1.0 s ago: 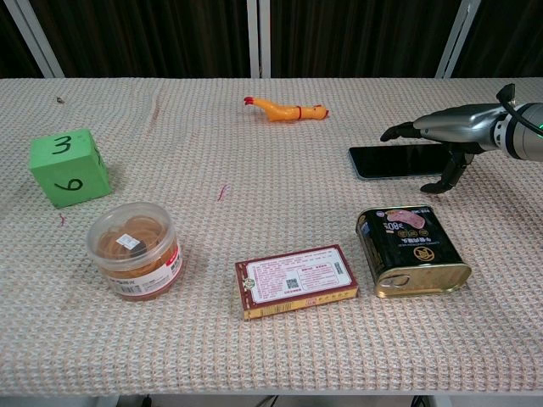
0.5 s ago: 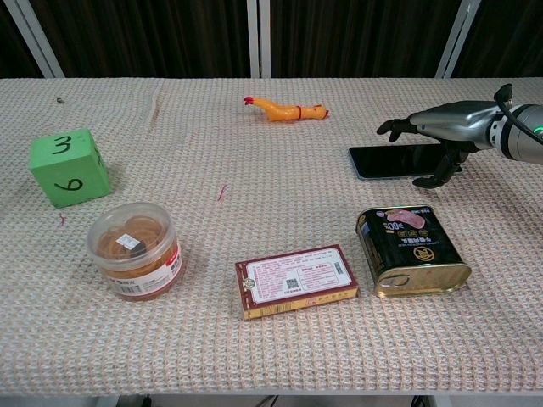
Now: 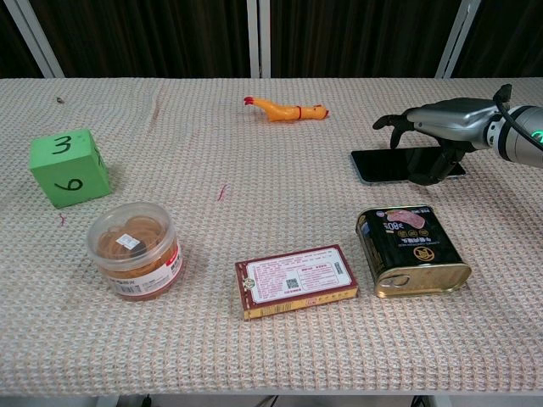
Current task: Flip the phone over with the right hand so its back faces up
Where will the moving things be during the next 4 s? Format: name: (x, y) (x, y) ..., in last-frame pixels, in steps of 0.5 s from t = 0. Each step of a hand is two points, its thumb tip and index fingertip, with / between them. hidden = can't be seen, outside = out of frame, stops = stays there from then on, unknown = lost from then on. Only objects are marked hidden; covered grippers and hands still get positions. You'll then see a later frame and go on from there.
teal smartphone: (408, 165) (409, 166) (409, 165) (409, 163) (422, 150) (434, 159) (423, 155) (416, 157) (416, 157)
five-fingered robot hand: (410, 178)/(374, 127) (412, 180)/(376, 128) (408, 180)/(376, 136) (398, 176)/(378, 153) (402, 157)/(390, 132) (412, 165)/(397, 139) (410, 147)/(388, 108) (410, 133)/(384, 71) outside

